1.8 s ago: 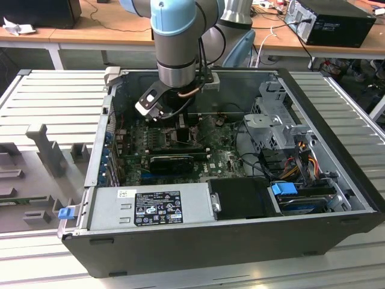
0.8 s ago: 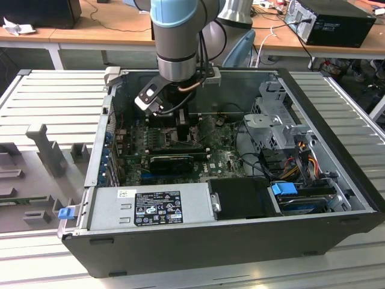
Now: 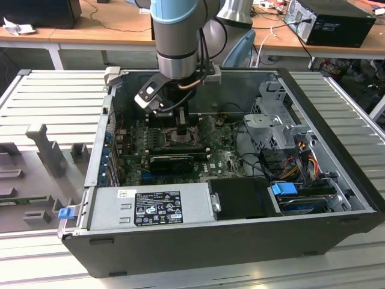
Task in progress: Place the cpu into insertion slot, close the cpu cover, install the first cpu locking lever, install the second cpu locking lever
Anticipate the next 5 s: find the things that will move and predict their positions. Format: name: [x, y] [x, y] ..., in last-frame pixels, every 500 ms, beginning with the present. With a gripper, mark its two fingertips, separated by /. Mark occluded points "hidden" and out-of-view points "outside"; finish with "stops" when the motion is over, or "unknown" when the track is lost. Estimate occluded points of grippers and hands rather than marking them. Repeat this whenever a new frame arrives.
gripper: [182, 136]/[182, 135] [182, 135]/[182, 135] [182, 134]/[182, 134] [182, 134]/[182, 134] [182, 132]/[182, 132] [185, 132]/[185, 132] [187, 132]/[187, 132] [187, 132]/[187, 132] [188, 130]/[188, 130] [188, 129]/[188, 129] [188, 127]/[188, 127]

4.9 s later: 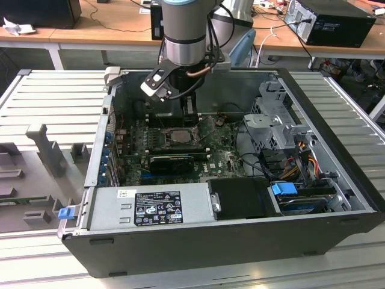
gripper: [188, 128]/[188, 128] [189, 125]/[189, 124] [191, 124]/[191, 124] [192, 123]/[192, 123] [194, 123]/[194, 123] [196, 121]/[196, 121] [200, 120]/[200, 120] [202, 118]/[202, 117] [211, 117]/[211, 117] [217, 119]/[217, 119] [221, 121]/[221, 121]

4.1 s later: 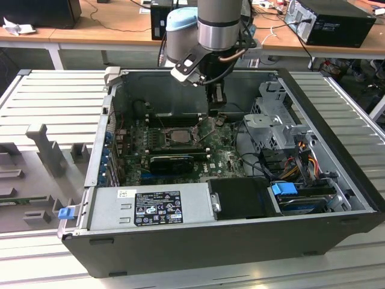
gripper: [213, 117]/[212, 117] [218, 120]/[218, 120] [221, 123]/[221, 123] [219, 124]/[219, 124] [218, 124]/[218, 124] [217, 124]/[217, 124] [216, 124]/[216, 124] [214, 124]/[214, 124] [213, 124]/[213, 124] stops

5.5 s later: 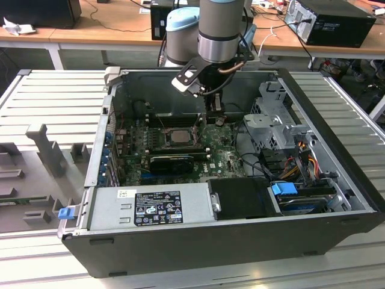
metal CPU socket cover: [200, 126] [199, 126] [198, 126] [197, 126] [196, 126] [195, 126] [193, 128] [189, 130] [185, 133] [182, 135] [182, 135]
gripper: [210, 124]/[210, 124] [210, 125]/[210, 124] [208, 125]/[208, 124] [207, 125]/[207, 124] [206, 125]/[206, 125] [205, 125]/[205, 125] [203, 125]/[203, 125] [201, 125]/[201, 125] [200, 125]/[200, 125] [198, 126]/[198, 126] [195, 128]/[195, 127]

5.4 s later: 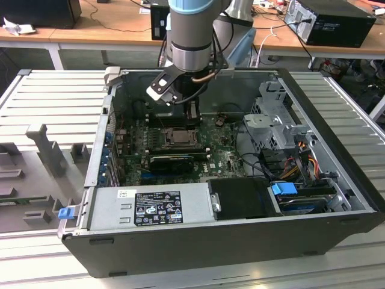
gripper: [189, 131]/[189, 131] [180, 133]/[180, 133] [177, 136]/[177, 136] [176, 138]/[176, 138] [176, 136]/[176, 136] [174, 137]/[174, 136] [173, 138]/[173, 138] [174, 136]/[174, 136] [178, 136]/[178, 136] [181, 136]/[181, 136] [182, 136]/[182, 136]

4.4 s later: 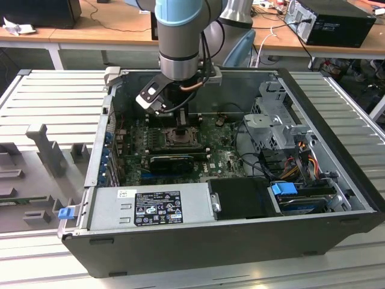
gripper: [180, 136]/[180, 136] [182, 136]/[182, 136] [182, 136]/[182, 135] [182, 134]/[182, 134] [183, 131]/[182, 131] [183, 130]/[183, 130] [183, 128]/[183, 128] [183, 127]/[183, 127] [183, 125]/[183, 124] [183, 122]/[183, 121] [183, 116]/[183, 116]

